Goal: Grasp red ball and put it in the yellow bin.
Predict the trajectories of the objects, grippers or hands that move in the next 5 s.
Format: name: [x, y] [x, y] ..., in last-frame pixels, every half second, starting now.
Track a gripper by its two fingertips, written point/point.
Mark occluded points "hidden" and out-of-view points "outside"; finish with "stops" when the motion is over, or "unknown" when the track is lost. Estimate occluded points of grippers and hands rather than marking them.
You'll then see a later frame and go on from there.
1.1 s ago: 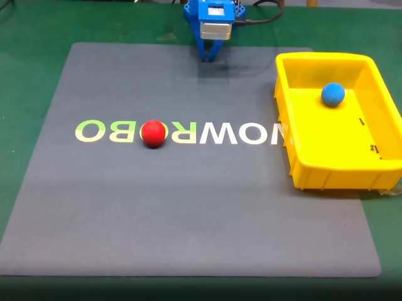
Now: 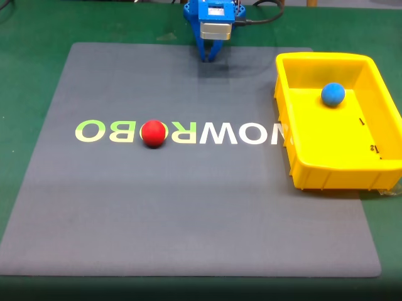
red ball: [153, 134] [153, 134] [153, 134] [153, 134] [153, 134] [153, 134] [153, 134] [153, 134] [160, 118] [168, 99] [209, 74]
blue robot gripper: [203, 61]/[210, 61] [203, 61]/[225, 61] [199, 62]/[235, 61] [176, 61]/[223, 63] [143, 76]/[192, 83] [133, 109]/[179, 117] [133, 129]/[178, 137] [136, 138]/[178, 144] [144, 126]/[181, 131] [153, 108]/[185, 113] [195, 86]/[223, 88]

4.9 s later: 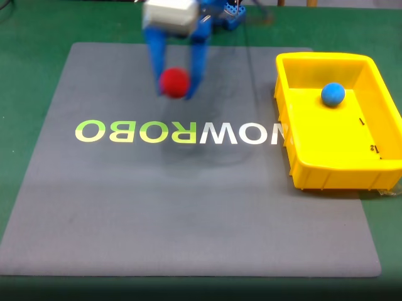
red ball: [175, 83] [345, 35] [378, 36] [364, 73] [358, 112] [360, 117] stops
blue robot gripper: [160, 95]/[188, 98] [335, 51]/[363, 46] [370, 53]/[392, 46] [365, 56]/[401, 41] [342, 54]/[380, 37] [260, 33]/[270, 31] [205, 64]/[211, 63] [207, 61]/[213, 61] stops

